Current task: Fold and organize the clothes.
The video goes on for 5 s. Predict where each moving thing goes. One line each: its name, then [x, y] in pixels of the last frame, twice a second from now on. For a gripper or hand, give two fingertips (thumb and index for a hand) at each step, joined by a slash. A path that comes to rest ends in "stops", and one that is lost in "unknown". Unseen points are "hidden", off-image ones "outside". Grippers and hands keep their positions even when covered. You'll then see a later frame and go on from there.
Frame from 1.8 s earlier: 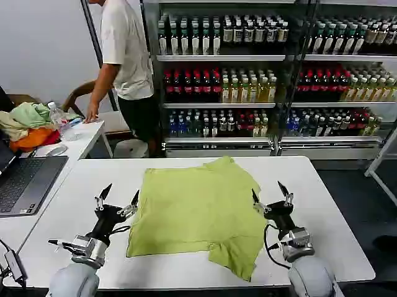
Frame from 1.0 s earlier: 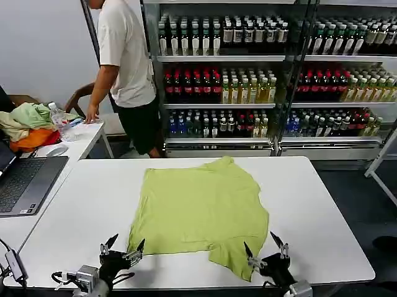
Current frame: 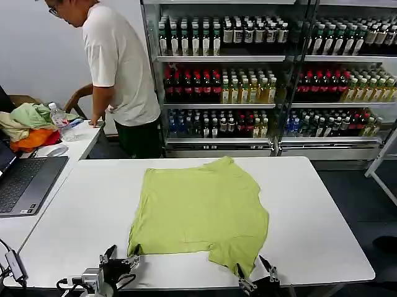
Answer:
lime green t-shirt: [201, 213] [201, 212] [201, 215] [201, 223] [202, 218] [202, 211] stops
hand on the right: [92, 121]/[91, 126] [91, 121]/[90, 125] [91, 121]/[90, 125] [91, 121]/[90, 125] [91, 121]/[90, 125] [91, 121]/[90, 125] [91, 121]/[90, 125] [91, 121]/[90, 125] [79, 117]/[79, 121] [76, 102]/[78, 109] [96, 105]/[101, 111]
robot's left gripper: [130, 249]/[131, 249] [135, 250]/[136, 250] [136, 252]/[137, 252] [128, 260]/[129, 260] [129, 242]/[130, 243] [140, 222]/[141, 222] [147, 212]/[148, 212] [131, 210]/[151, 213] [131, 216]/[151, 219] [140, 223]/[142, 223] [142, 226]/[143, 227]
robot's right gripper: [245, 263]/[245, 263] [243, 261]/[243, 261] [251, 262]/[251, 262] [254, 263]/[254, 263] [254, 238]/[254, 238] [250, 220]/[250, 220] [249, 217]/[249, 217] [240, 218]/[260, 213] [250, 232]/[271, 226] [260, 236]/[260, 236] [260, 240]/[260, 240]

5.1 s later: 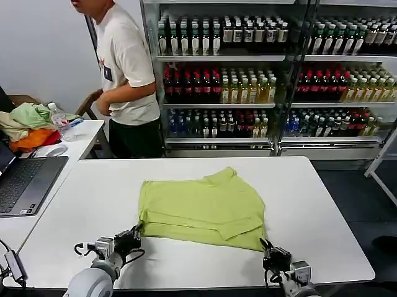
lime green t-shirt: [203, 211] [202, 222] [200, 228] [199, 232] stops
hand on the left: outside outside outside [102, 116]/[99, 119] [101, 102]/[101, 107] [108, 113]/[107, 117] [133, 120]/[132, 125] [163, 125]/[160, 130] [203, 138]/[199, 144] [256, 144]/[250, 148] [298, 149]/[303, 152]
hand on the right: [101, 109]/[107, 114] [122, 132]/[127, 136] [143, 126]/[148, 131] [154, 122]/[159, 127] [161, 124]/[164, 129] [173, 119]/[177, 124] [199, 123]/[203, 128] [229, 129]/[232, 134] [263, 123]/[265, 129] [309, 130]/[311, 135] [372, 144]/[374, 148]
robot's left gripper: [142, 228]/[143, 228] [137, 240]/[138, 240] [121, 248]/[143, 251] [116, 243]/[139, 247] [120, 219]/[142, 223] [127, 203]/[146, 206] [125, 197]/[144, 200] [125, 197]/[143, 199] [137, 201]/[138, 201] [140, 201]/[141, 201] [137, 200]/[138, 200]
robot's right gripper: [261, 241]/[261, 241] [262, 252]/[262, 252] [258, 259]/[265, 257] [252, 248]/[276, 240] [247, 209]/[268, 204] [229, 185]/[247, 181] [218, 181]/[236, 177] [214, 185]/[231, 181] [222, 184]/[222, 184] [221, 184]/[221, 184] [226, 183]/[226, 183]

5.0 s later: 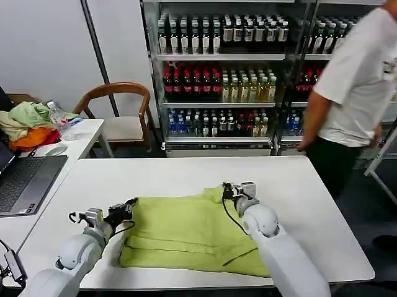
lime green t-shirt: [198, 233] [198, 238] [197, 242] [197, 244] [198, 245] [198, 245] [198, 245] [198, 245] [198, 245] [197, 245] [178, 243]
hand on the left: [298, 149]/[303, 152] [356, 172]/[361, 177] outside outside outside outside outside outside outside outside outside
robot's left gripper: [137, 200]/[138, 200] [140, 207]/[141, 208] [139, 218]/[140, 218] [138, 224]/[139, 224] [137, 226]/[138, 227] [125, 228]/[144, 232] [120, 223]/[141, 227] [122, 230]/[143, 229] [135, 235]/[136, 235] [139, 236]/[140, 236] [123, 227]/[124, 227]
robot's right gripper: [226, 183]/[226, 183] [230, 196]/[230, 196] [235, 207]/[235, 207] [238, 214]/[238, 214] [237, 223]/[237, 223] [228, 230]/[248, 223] [236, 230]/[257, 224] [242, 234]/[264, 228] [244, 234]/[266, 228] [246, 232]/[267, 226] [249, 226]/[270, 220]

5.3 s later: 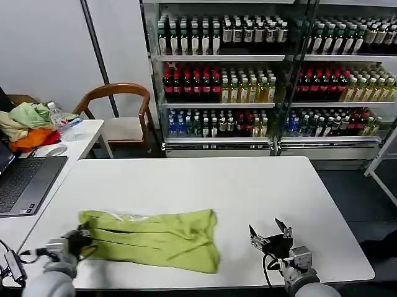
lime green t-shirt: [151, 240] [130, 238] [143, 237] [154, 237] [155, 238] [155, 239] [155, 239] [155, 239] [155, 239] [154, 238] [105, 227]
robot's left gripper: [86, 223]/[87, 223] [76, 209]/[77, 209] [131, 214]/[132, 214] [160, 217]/[161, 218] [163, 217]/[184, 221] [162, 208]/[183, 212] [115, 218]/[136, 218] [121, 228]/[123, 228] [131, 232]/[132, 231] [128, 226]/[129, 226] [80, 211]/[81, 211]
robot's right gripper: [249, 223]/[270, 217] [252, 221]/[275, 216] [257, 223]/[280, 218] [260, 222]/[283, 217] [258, 221]/[281, 216] [256, 218]/[278, 212] [256, 213]/[279, 208] stops

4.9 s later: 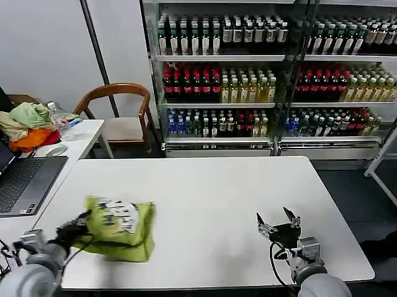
lime green t-shirt: [115, 229] [66, 221] [87, 221] [127, 222] [166, 224] [177, 227] [178, 228] [178, 228] [182, 225] [189, 220] [200, 215]
robot's left gripper: [92, 212]/[93, 212] [41, 197]/[42, 197] [127, 216]/[129, 216] [167, 211]/[168, 211] [175, 202]/[196, 200] [150, 185]/[171, 183] [109, 187]/[132, 189] [106, 195]/[130, 196] [105, 200]/[128, 201] [105, 201]/[128, 203] [107, 204]/[130, 205]
robot's right gripper: [256, 211]/[279, 206] [258, 215]/[281, 210] [260, 216]/[283, 211] [260, 214]/[283, 209] [265, 211]/[288, 206] [252, 210]/[274, 206] [210, 223]/[229, 219] [205, 228]/[205, 228] [202, 230]/[202, 230] [207, 219]/[207, 219] [226, 203]/[226, 203]

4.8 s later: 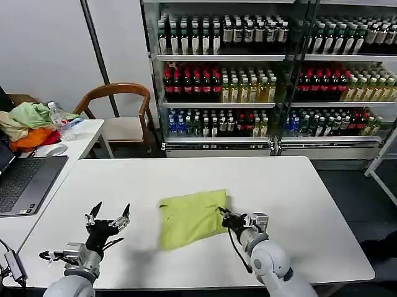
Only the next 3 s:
lime green t-shirt: [193, 218] [210, 210] [212, 210] [215, 210] stops
robot's left gripper: [106, 203]/[129, 205] [108, 205]/[131, 206] [109, 204]/[132, 205] [109, 202]/[132, 203] [111, 196]/[134, 199] [110, 180]/[132, 184] [110, 175]/[132, 181]
robot's right gripper: [218, 207]/[218, 207] [235, 202]/[235, 202] [237, 204]/[237, 204] [233, 204]/[252, 203] [252, 188]/[272, 185] [264, 172]/[285, 168] [272, 171]/[293, 166]

